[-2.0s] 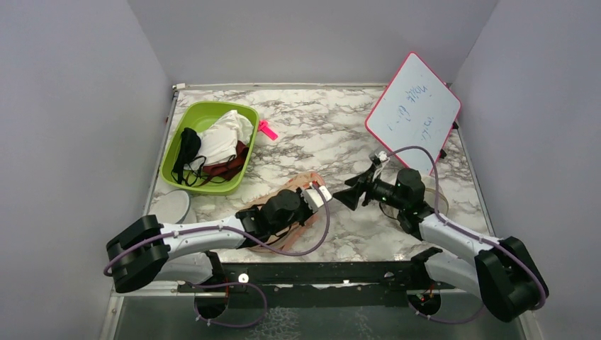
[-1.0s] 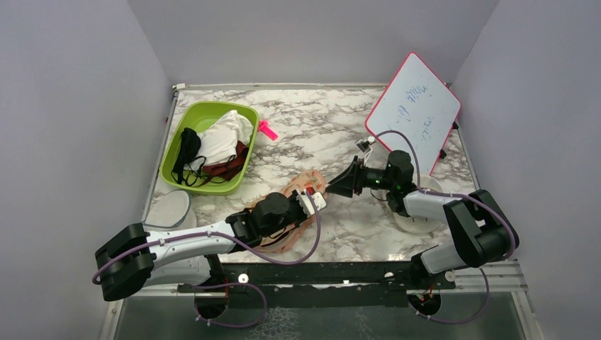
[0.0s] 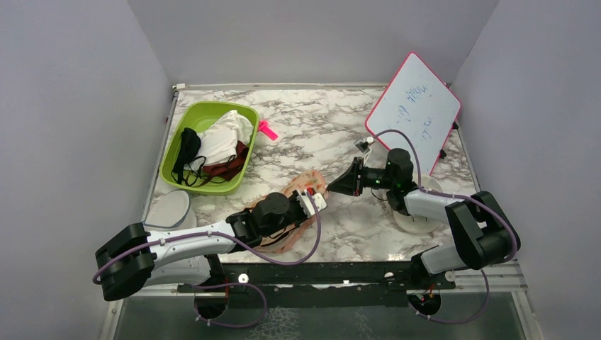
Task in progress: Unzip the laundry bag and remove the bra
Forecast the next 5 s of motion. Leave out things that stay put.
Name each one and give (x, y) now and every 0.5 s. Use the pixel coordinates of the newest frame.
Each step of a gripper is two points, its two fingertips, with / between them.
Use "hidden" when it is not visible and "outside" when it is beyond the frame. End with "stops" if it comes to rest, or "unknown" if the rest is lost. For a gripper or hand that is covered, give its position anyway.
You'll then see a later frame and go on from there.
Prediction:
orange bra with black straps: hidden hidden hidden hidden hidden (290, 216) (292, 215) (302, 213) (296, 214) stops
robot's left gripper: (317, 200)/(318, 202) (317, 200)/(318, 202) (317, 202)/(318, 204) (317, 193)/(325, 204) (322, 190)/(329, 197) (325, 191)/(327, 192) (326, 191)/(327, 193) (337, 183)/(338, 185) (324, 190)/(325, 192) stops
robot's right gripper: (327, 188)/(327, 187) (329, 187)/(330, 186) (329, 184)/(329, 183) (329, 181)/(329, 180) (329, 181)/(330, 180) (327, 179)/(328, 178) (321, 168)/(321, 167) (314, 166)/(314, 166) (332, 174)/(339, 166) (336, 194)/(338, 184) (333, 199)/(333, 190)

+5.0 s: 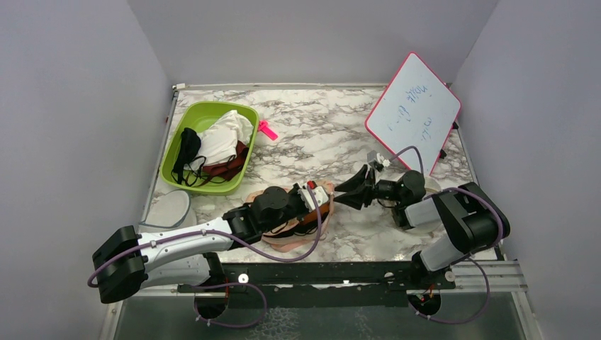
robot's left gripper: (320, 192)/(321, 194) (321, 194)/(323, 196) (322, 194)/(323, 196) (321, 193)/(322, 195) (321, 194)/(322, 196) (322, 194)/(323, 196) (319, 189)/(320, 192) (316, 191)/(318, 193) (325, 179)/(326, 181) (329, 173)/(331, 175) (314, 152)/(316, 153)
robot's right gripper: (334, 198)/(334, 189) (329, 199)/(329, 193) (329, 194)/(330, 191) (330, 197)/(331, 191) (327, 202)/(327, 195) (326, 200)/(327, 198) (327, 194)/(327, 193) (327, 181)/(328, 180) (321, 176)/(322, 174) (315, 180)/(316, 178) (316, 165)/(327, 151)

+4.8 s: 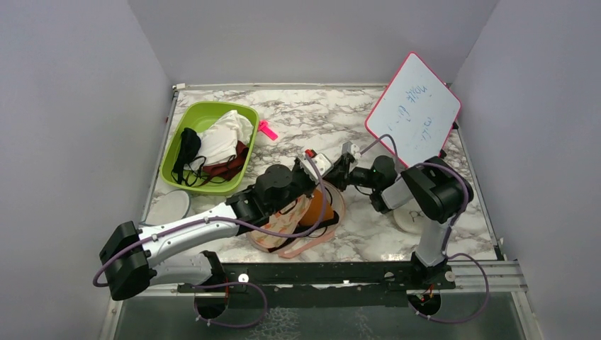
pink patterned mesh laundry bag: (297, 216) (294, 200) (294, 198) (293, 198) (292, 198) (291, 198) (291, 198) (291, 194) (291, 194) (293, 193) (297, 191)
orange bra with black straps: (304, 215) (302, 205) (297, 204) (295, 203) (294, 202) (294, 201) (294, 201) (294, 201) (294, 201) (297, 200) (302, 198)
robot's left gripper: (325, 166)/(327, 168) (306, 144)/(308, 145) (293, 139)/(295, 140) (259, 128)/(277, 142) (266, 125)/(289, 142) (292, 136)/(313, 157) (296, 174)/(317, 192) (296, 188)/(308, 198) (296, 194)/(302, 198) (296, 189)/(298, 190) (288, 174)/(290, 175)
robot's right gripper: (313, 179)/(314, 174) (326, 168)/(346, 159) (329, 196)/(349, 191) (328, 208)/(345, 207) (329, 207)/(343, 208) (324, 190)/(335, 191) (327, 198)/(338, 198) (329, 207)/(338, 205) (324, 203)/(330, 202) (313, 203)/(319, 202) (314, 202)/(321, 202)

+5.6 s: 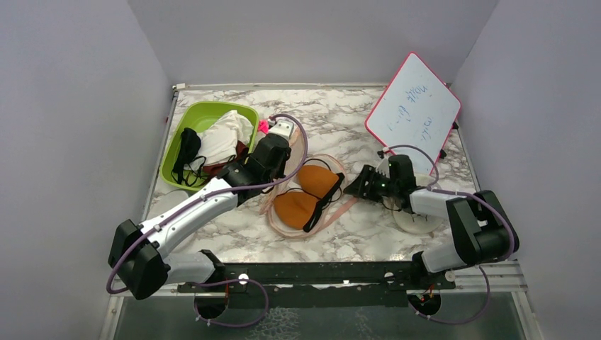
orange bra with black straps: (309, 196) (316, 196) (317, 196) (317, 196) (317, 196) (317, 196) (317, 196) (317, 196) (316, 196) (313, 194) (307, 183)
robot's left gripper: (277, 160)/(279, 161) (275, 157)/(277, 157) (264, 156)/(272, 160) (253, 146)/(281, 155) (279, 160)/(309, 170) (310, 196)/(335, 212) (323, 196)/(344, 214) (326, 198)/(336, 205) (323, 200)/(328, 205) (330, 187)/(332, 188) (308, 164)/(310, 165)
robot's right gripper: (345, 190)/(354, 194) (353, 193)/(364, 196) (349, 197)/(364, 195) (350, 200)/(365, 195) (351, 201)/(365, 194) (352, 200)/(367, 194) (352, 199)/(367, 194) (355, 196)/(372, 194) stops

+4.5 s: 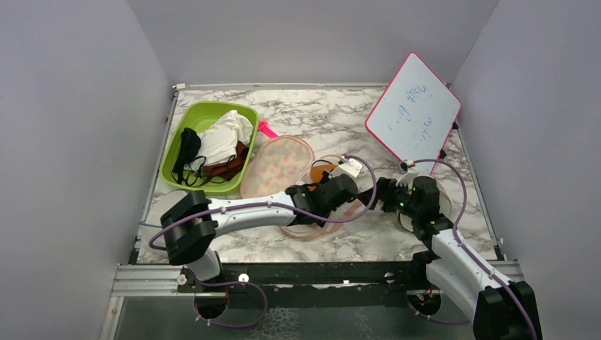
orange bra with black straps: (314, 194) (308, 184) (294, 161) (256, 136) (218, 123) (209, 140) (211, 141) (217, 139) stops
robot's left gripper: (330, 188)/(332, 189) (309, 166)/(312, 167) (287, 138)/(289, 139) (236, 91)/(239, 91) (202, 97)/(205, 97) (214, 130)/(216, 130) (216, 132)/(225, 133) (198, 117)/(228, 119) (227, 157)/(254, 156) (252, 194)/(275, 191) (242, 208)/(269, 201)

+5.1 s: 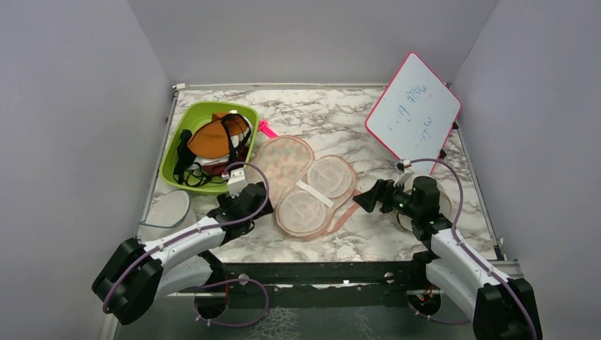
pink patterned mesh laundry bag: (299, 186) (303, 185) (305, 184) (318, 187) (328, 191) (332, 194) stops
robot's left gripper: (240, 209)/(267, 201) (257, 195)/(260, 193) (266, 184)/(267, 184) (295, 178)/(297, 180) (311, 205)/(312, 207) (316, 219)/(317, 221) (318, 225)/(320, 232) (315, 204)/(327, 230) (271, 167)/(296, 178) (225, 133)/(255, 131) (166, 103)/(210, 102)
robot's right gripper: (354, 197)/(371, 194) (354, 197)/(371, 194) (354, 197)/(371, 194) (354, 197)/(371, 194) (355, 196)/(371, 193) (355, 196)/(372, 193) (355, 196)/(372, 193) (355, 196)/(372, 193) (355, 196)/(372, 193) (322, 195)/(341, 186) (364, 122)/(399, 112)

